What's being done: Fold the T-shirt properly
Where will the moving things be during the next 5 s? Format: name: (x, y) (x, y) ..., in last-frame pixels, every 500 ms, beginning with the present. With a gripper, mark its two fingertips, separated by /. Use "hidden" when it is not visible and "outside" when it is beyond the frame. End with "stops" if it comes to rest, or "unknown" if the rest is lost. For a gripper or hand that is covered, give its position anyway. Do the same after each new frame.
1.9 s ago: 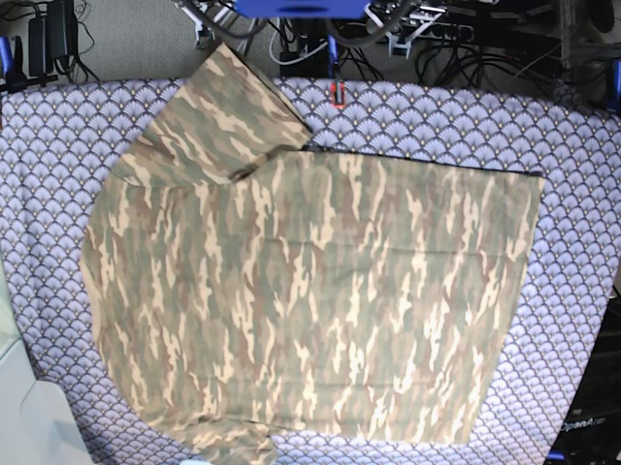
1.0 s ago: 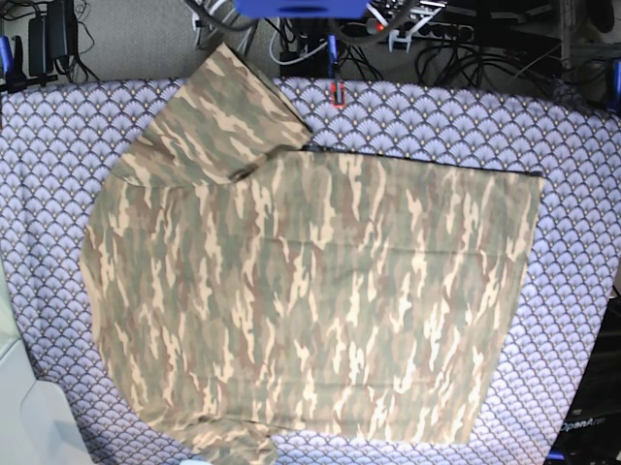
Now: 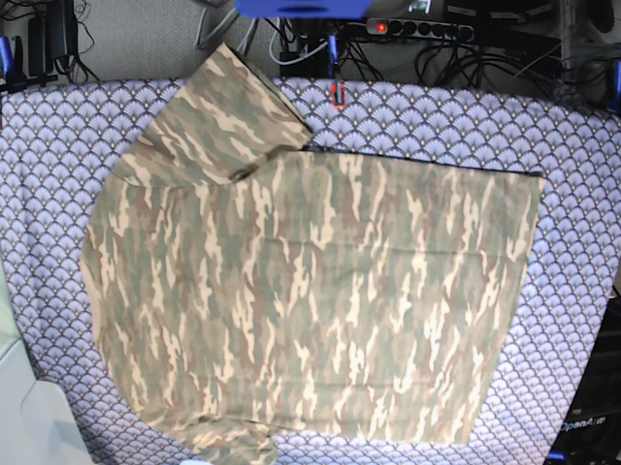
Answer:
robot's left gripper: outside outside outside outside outside (451, 6)/(451, 6) (487, 77)/(487, 77) (486, 87)/(486, 87) (487, 87)/(486, 87) (488, 87)/(488, 87) (498, 86)/(498, 86)
robot's right gripper: outside outside outside outside outside (135, 23)/(133, 24) (160, 71)/(158, 72) (185, 119)/(170, 125) (189, 113)/(172, 115) (201, 98)/(185, 98) (182, 100)/(166, 99)

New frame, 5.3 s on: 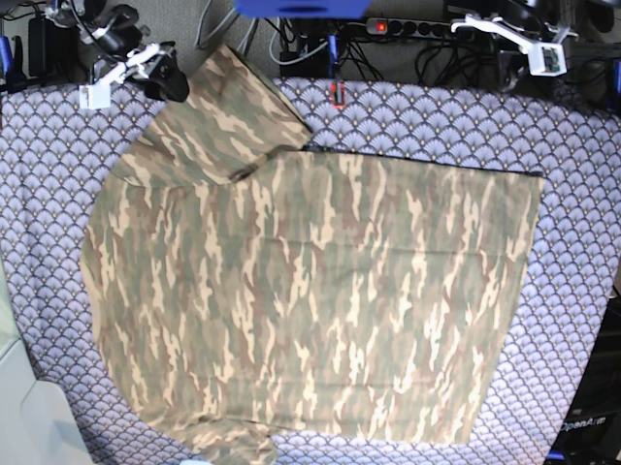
robot's left gripper: (498, 86)/(498, 86) (498, 86)/(498, 86) (498, 86)/(498, 86) (510, 93)/(507, 93) (533, 128)/(512, 128) (548, 158)/(530, 162) (557, 163)/(541, 169) (551, 179)/(535, 186) (542, 183)/(528, 190) (528, 181)/(513, 186) (530, 184)/(516, 190)
robot's right gripper: (184, 99)/(168, 98) (185, 101)/(171, 99) (210, 93)/(199, 93) (196, 99)/(195, 99) (187, 110)/(186, 110) stops

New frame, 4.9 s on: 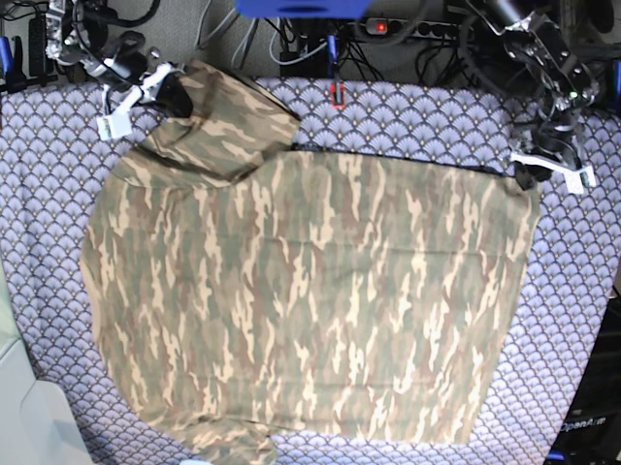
camouflage T-shirt: (295, 277) (295, 277) (295, 277) (295, 277) (295, 277) (295, 277) (296, 275) (299, 269) (303, 261) stops
robot's left gripper: (532, 182)/(517, 188) (548, 164)/(536, 171) (545, 183)/(532, 191) (544, 176)/(532, 184) (537, 181)/(525, 189) (529, 190)/(519, 199) (527, 187)/(526, 187) (530, 169)/(529, 169) (527, 156)/(526, 157) (527, 151)/(526, 151) (526, 150)/(525, 151)
robot's right gripper: (188, 113)/(187, 113) (186, 111)/(185, 112) (186, 111)/(185, 111) (186, 111)/(185, 111) (185, 112)/(184, 112) (183, 112)/(182, 112) (179, 113)/(177, 113) (175, 108)/(174, 109) (156, 96)/(155, 97) (151, 94)/(149, 95) (169, 98)/(157, 101)

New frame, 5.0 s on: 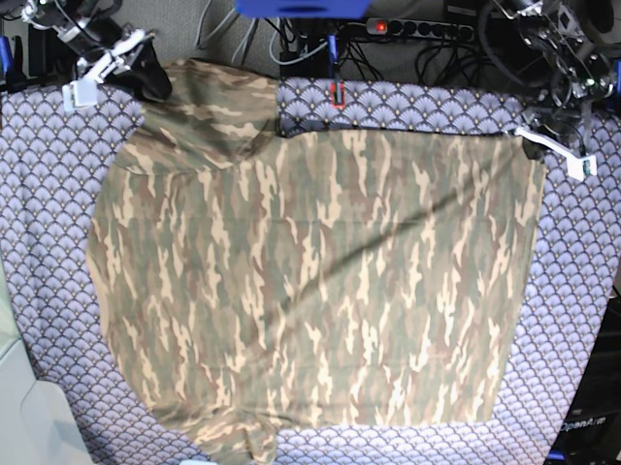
camouflage T-shirt: (303, 261) (303, 261) (303, 261) (303, 261) (303, 261) (303, 260) (303, 260) (301, 253) (297, 246) (294, 237) (291, 244)
robot's left gripper: (527, 151)/(525, 151) (528, 150)/(527, 151) (528, 150)/(527, 150) (528, 150)/(527, 150) (527, 150)/(526, 150) (527, 150)/(526, 150) (527, 150)/(526, 151) (524, 145)/(523, 145) (524, 137)/(522, 137) (523, 133)/(522, 133) (536, 165)/(535, 165)
robot's right gripper: (169, 97)/(158, 100) (172, 101)/(154, 107) (168, 103)/(150, 106) (151, 109)/(133, 111) (157, 112)/(140, 115) (174, 111)/(157, 115) (167, 121)/(166, 121) (153, 113)/(152, 113) (134, 101)/(133, 102) (127, 91)/(126, 91) (128, 113)/(127, 113)

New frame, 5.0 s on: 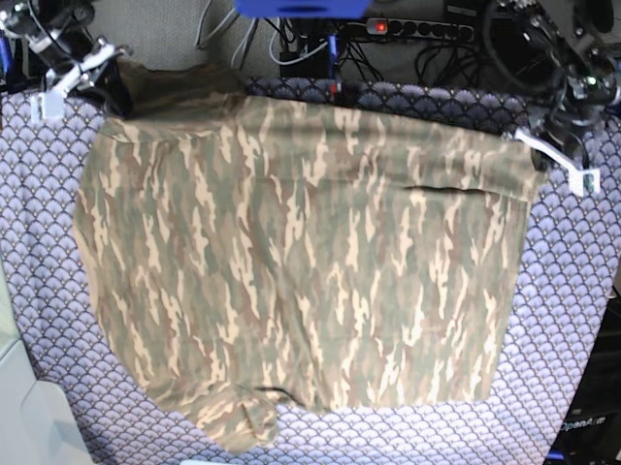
camouflage T-shirt: (291, 244) (289, 268) (288, 280) (288, 289) (287, 294) (287, 297) stops
robot's left gripper: (536, 168)/(535, 168) (539, 204)/(538, 204) (527, 235)/(526, 235) (515, 254)/(514, 254) (511, 269)/(509, 269) (501, 296)/(500, 296) (505, 299)/(503, 299) (505, 306)/(504, 305) (506, 299)/(504, 298) (513, 300)/(499, 298) (525, 303)/(501, 299)
robot's right gripper: (128, 117)/(126, 118) (118, 178)/(117, 178) (108, 220)/(107, 221) (110, 247)/(109, 248) (117, 270)/(116, 270) (121, 285)/(120, 285) (134, 289)/(133, 289) (141, 308)/(139, 309) (143, 295)/(141, 296) (141, 303)/(140, 303) (149, 298)/(127, 307)

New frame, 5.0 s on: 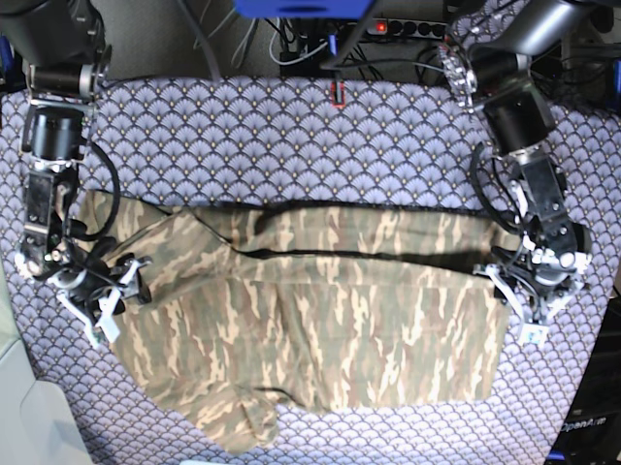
robot's left gripper: (525, 303)/(501, 299) (547, 281)/(523, 278) (523, 246)/(499, 244) (508, 241)/(486, 239) stops
robot's right gripper: (149, 298)/(127, 307) (108, 283)/(84, 291) (124, 234)/(99, 239) (154, 227)/(129, 236) (192, 212)/(168, 228) (211, 200)/(188, 217) (205, 203)/(182, 221) (199, 217)/(176, 235) (190, 222)/(180, 230) (182, 235)/(179, 237) (187, 286)/(185, 288)

